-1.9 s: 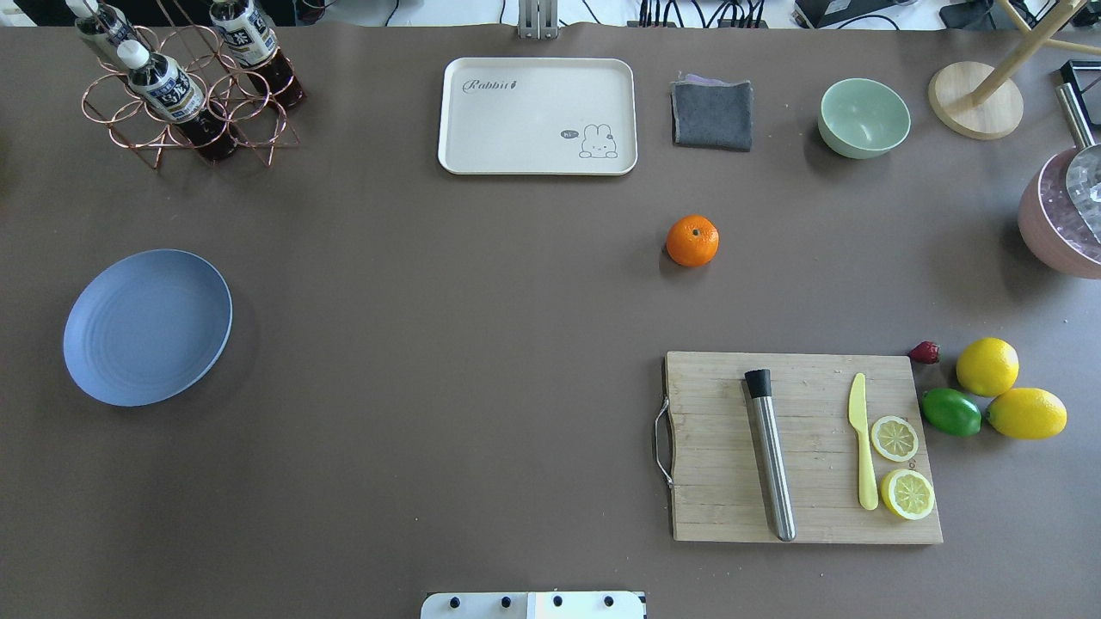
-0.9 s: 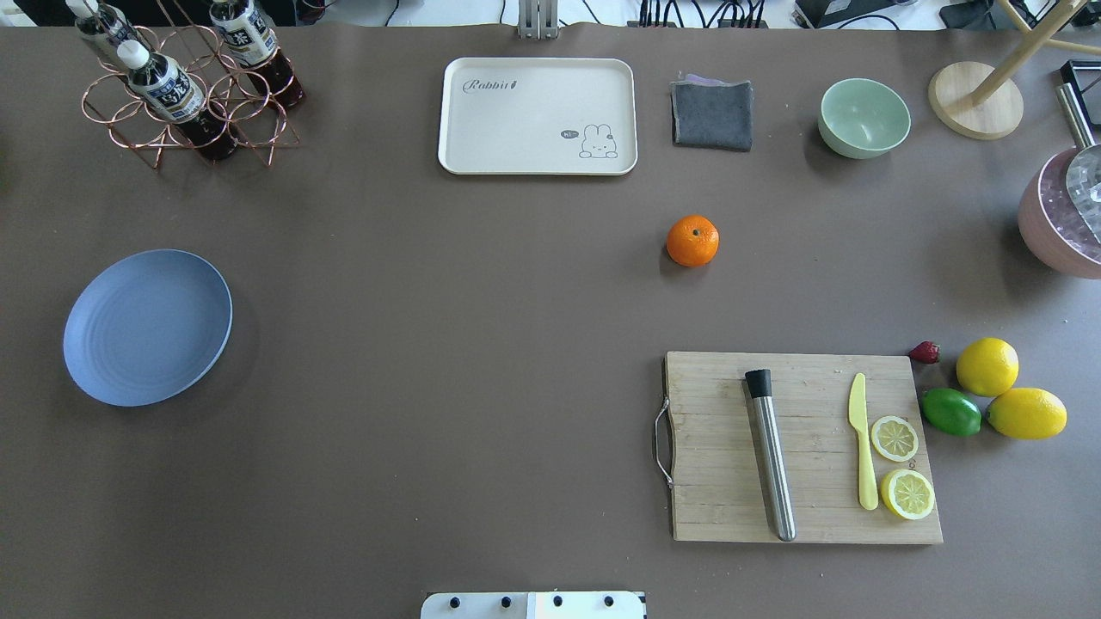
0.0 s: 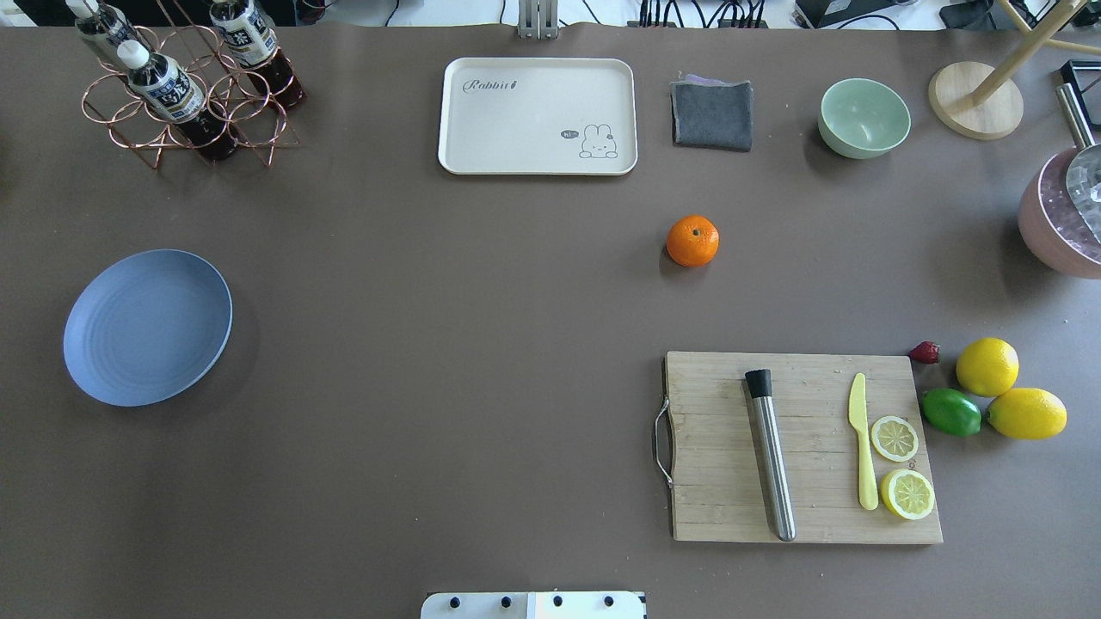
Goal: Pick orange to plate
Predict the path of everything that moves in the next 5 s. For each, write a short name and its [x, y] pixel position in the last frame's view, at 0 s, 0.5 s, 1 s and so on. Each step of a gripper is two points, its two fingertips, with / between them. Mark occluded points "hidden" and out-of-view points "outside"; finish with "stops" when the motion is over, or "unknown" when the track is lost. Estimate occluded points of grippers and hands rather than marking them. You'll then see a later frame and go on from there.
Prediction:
blue plate: [148, 327] [148, 327] [148, 327] [148, 327] [148, 327] [148, 327] [148, 327] [163, 329] [239, 300] [380, 304] [518, 357]
robot's left gripper: outside outside outside outside outside outside/[34, 306] [65, 316]/[104, 320] [97, 320]/[106, 321] [157, 293]/[159, 293] [301, 319]/[304, 318] [445, 381]/[447, 380]
robot's right gripper: outside outside outside outside outside outside outside outside [1064, 219]/outside [883, 203]/[950, 202] [753, 238]/[817, 240]

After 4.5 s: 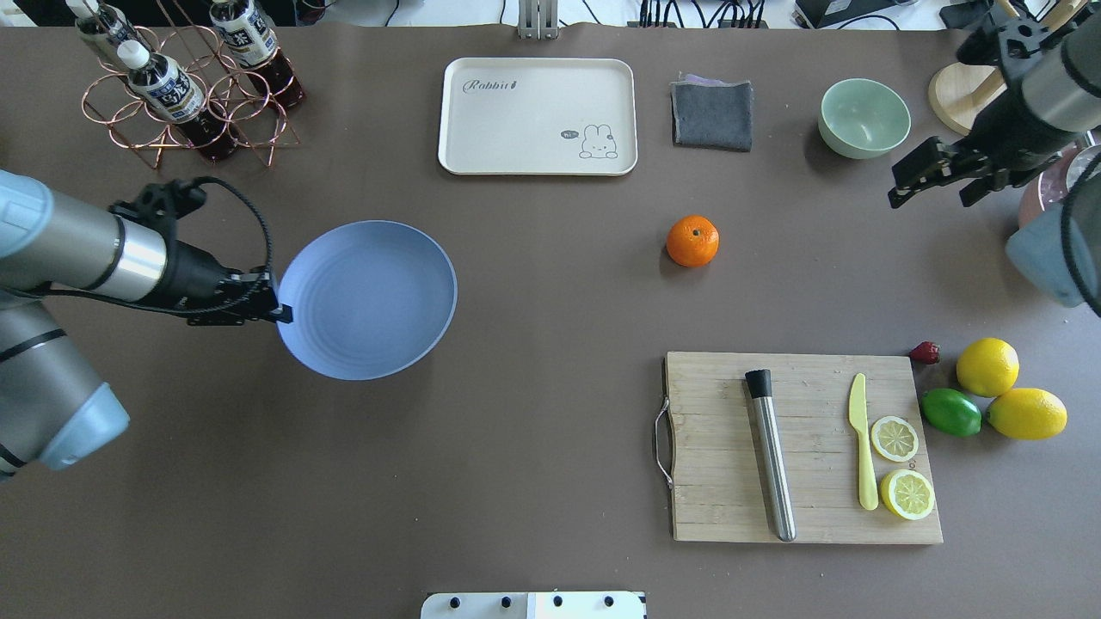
blue plate: [366, 299] [515, 355] [549, 382] stops
orange: [692, 241] [692, 241] [690, 241] [681, 240] [671, 239] [656, 248] [608, 316] [560, 384] [545, 404] stops
robot's left gripper: [286, 316]/[288, 315] [441, 378]/[443, 377] [473, 401]/[476, 401] [477, 404]/[479, 403] [459, 409]/[495, 396] [424, 378]/[481, 356] [295, 294]/[352, 280] [256, 276]/[313, 264] [255, 276]/[312, 264] [157, 230]/[217, 224] outside
robot's right gripper: [897, 202]/[964, 200] [760, 235]/[825, 236] [697, 251]/[758, 252] [671, 239]/[730, 238] [663, 236]/[717, 236] [629, 238]/[677, 241] [545, 338]/[596, 342] [522, 395]/[574, 397] [519, 389]/[585, 391] [630, 279]/[697, 285] [925, 234]/[987, 224]

